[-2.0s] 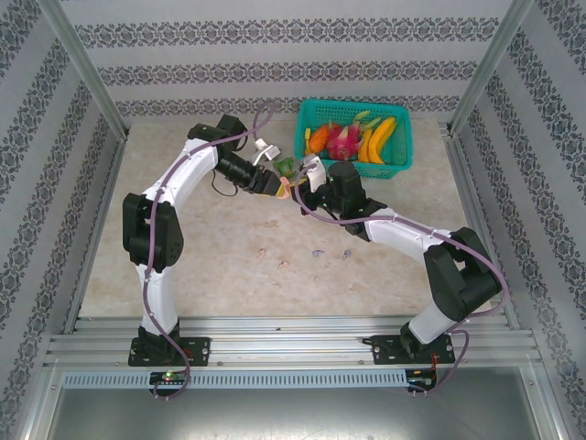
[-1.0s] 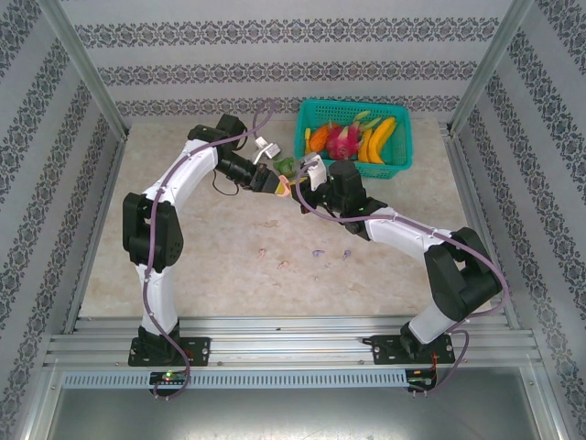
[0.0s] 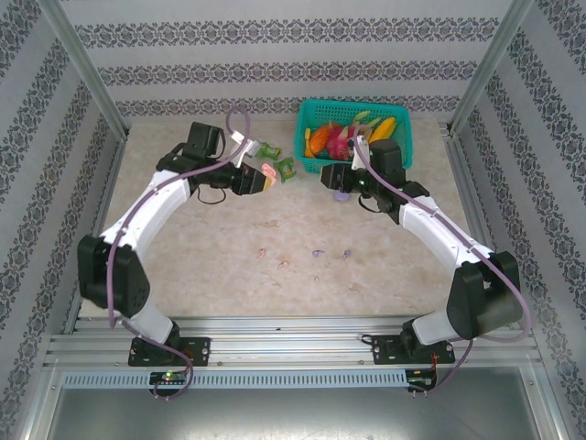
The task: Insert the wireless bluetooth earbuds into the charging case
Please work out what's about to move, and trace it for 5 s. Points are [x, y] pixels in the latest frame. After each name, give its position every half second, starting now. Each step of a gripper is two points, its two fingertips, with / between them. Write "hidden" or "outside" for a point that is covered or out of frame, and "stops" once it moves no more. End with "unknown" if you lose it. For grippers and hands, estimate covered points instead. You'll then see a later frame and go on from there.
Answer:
pink charging case: [269, 173] [239, 181] [239, 175] [228, 170] [217, 165] [214, 162] [215, 163] [216, 163] [230, 171] [262, 186] [271, 186]
robot's left gripper: [266, 182]/[269, 184] [239, 187]/[243, 189] [240, 180]/[245, 184] [242, 180]/[246, 183] [219, 169]/[224, 171] [216, 166]/[221, 169] [216, 167]/[221, 169] [219, 168]/[223, 170] [233, 176]/[237, 180] [263, 191]/[266, 195] [272, 191]/[275, 196]
robot's right gripper: [322, 173]/[333, 173] [309, 203]/[320, 205] [298, 225]/[309, 226] [278, 231]/[288, 231] [262, 248]/[272, 247] [260, 250]/[269, 248] [259, 253]/[266, 252] [266, 250]/[270, 249] [289, 218]/[292, 217] [303, 182]/[307, 181] [284, 172]/[288, 169]

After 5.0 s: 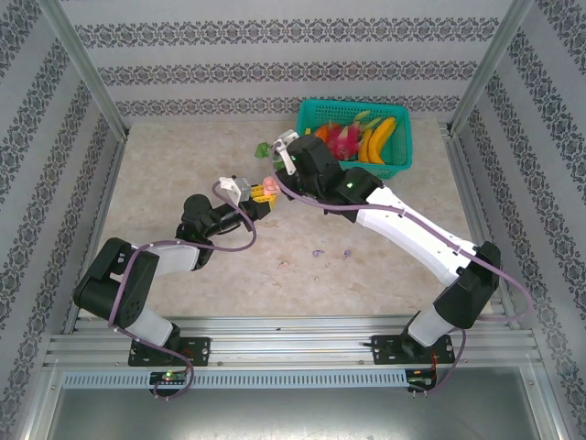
robot's right gripper: [284, 172]/[288, 169] [278, 173]/[282, 171] [279, 172]/[282, 171] [365, 201]/[377, 204] [398, 206]/[418, 222] [434, 234]/[449, 263] [451, 248]/[459, 276] [450, 254]/[457, 278] [451, 257]/[457, 274] [453, 259]/[456, 267] [444, 249]/[446, 254]

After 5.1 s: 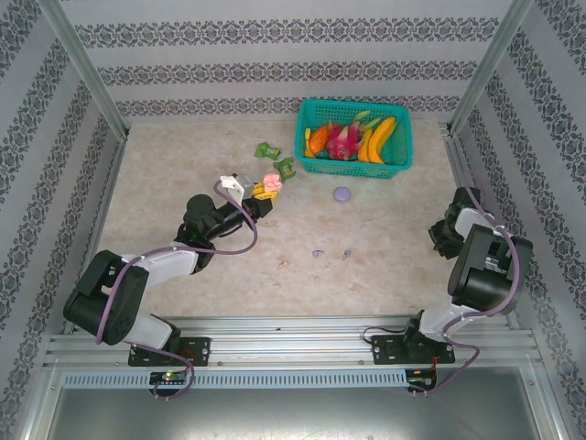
pink charging case: [272, 183] [271, 181] [263, 178] [248, 171] [238, 170] [231, 174] [225, 179] [219, 184] [213, 187] stops
pink earbud: [274, 185] [273, 183] [265, 180] [250, 173] [240, 171] [233, 175] [227, 180] [221, 185] [214, 188] stops
robot's left gripper: [272, 189]/[276, 193] [271, 187]/[275, 191] [264, 183]/[268, 187] [248, 175]/[253, 178] [239, 176]/[244, 179] [232, 175]/[238, 178] [229, 180]/[235, 182] [222, 189]/[227, 191] [214, 191]/[220, 192] stops
robot's right gripper: [439, 245]/[441, 249] [408, 232]/[411, 235] [354, 218]/[358, 221] [294, 227]/[298, 229] [279, 233]/[287, 235] [277, 218]/[290, 222] [291, 233]/[306, 235] [283, 260]/[299, 266] [280, 260]/[294, 266] [281, 262]/[291, 266] [281, 262]/[289, 264]

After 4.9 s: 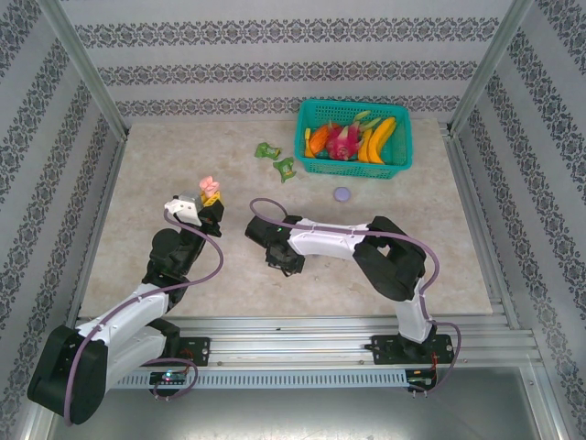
robot's right gripper: [282, 263]/[290, 265] [285, 248]/[293, 249] [274, 244]/[285, 240] [274, 252]/[285, 249] [280, 265]/[294, 263] [266, 268]/[279, 267] [264, 251]/[277, 250] [267, 254]/[279, 252] [268, 260]/[280, 258] [267, 265]/[279, 264] [275, 259]/[294, 255]

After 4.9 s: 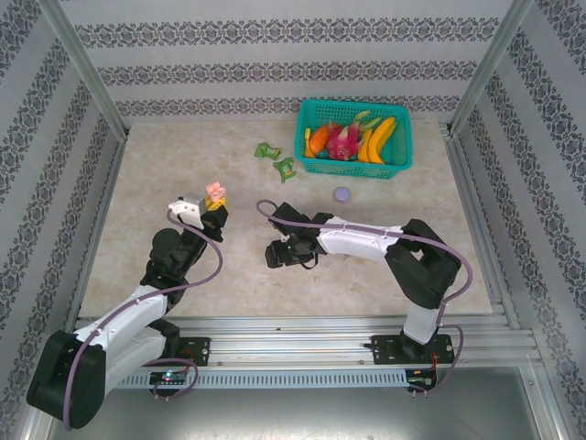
pink charging case: [215, 192] [215, 191] [214, 191] [214, 191] [214, 191] [214, 191] [214, 191] [214, 191] [214, 191] [216, 192] [229, 201]
pink earbud: [217, 192] [216, 192] [216, 192] [216, 192] [216, 192] [216, 192] [216, 192] [216, 192] [216, 192] [218, 193] [231, 202]
pink earbud: hidden [275, 262] [275, 262] hidden hidden hidden hidden hidden hidden hidden [283, 233]
robot's left gripper: [218, 197]/[223, 199] [218, 197]/[223, 198] [217, 196]/[222, 198] [217, 196]/[222, 198] [217, 196]/[222, 198] [217, 196]/[222, 198] [217, 196]/[222, 198] [217, 196]/[222, 197] [217, 196]/[222, 197] [218, 196]/[223, 198] [229, 206]/[234, 209]
robot's right gripper: [273, 262]/[289, 259] [282, 235]/[314, 225] [291, 221]/[323, 209] [278, 251]/[295, 242] [272, 261]/[284, 255] [271, 263]/[281, 258] [271, 264]/[279, 260] [271, 264]/[278, 261] [273, 263]/[277, 261] [279, 261]/[283, 260] [289, 231]/[293, 230]

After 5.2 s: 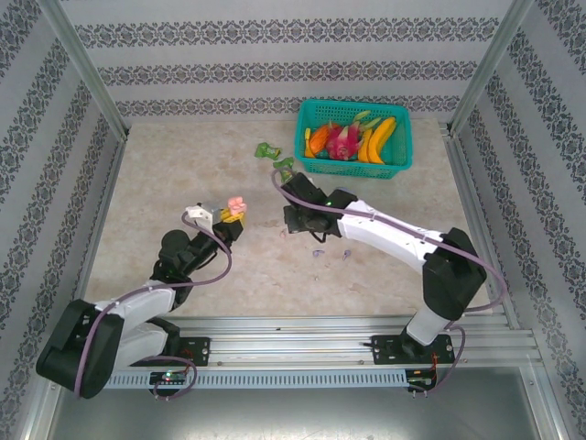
pink charging case: [237, 206] [258, 193] [272, 182] [276, 174] [279, 166] [278, 164] [278, 163] [277, 162] [278, 162] [280, 163] [268, 168]
pink earbud: [239, 207] [260, 195] [274, 184] [278, 175] [281, 168] [279, 166] [279, 165] [278, 164] hidden [282, 165] [270, 170]
robot's left gripper: [238, 211]/[242, 214] [263, 203]/[267, 207] [275, 184]/[279, 188] [280, 176]/[284, 180] [280, 171]/[284, 176] [280, 169]/[284, 173] [280, 168]/[284, 173] [279, 167]/[283, 171] [280, 168]/[284, 172] [281, 168]/[285, 172] [269, 172]/[274, 177]
robot's right gripper: [295, 218]/[299, 217] [299, 183]/[303, 183] [293, 164]/[297, 164] [291, 154]/[295, 154] [288, 154]/[292, 154] [285, 157]/[288, 157] [283, 157]/[286, 157] [282, 160]/[285, 160] [278, 161]/[287, 161] [295, 149]/[309, 151] [306, 182]/[322, 185]

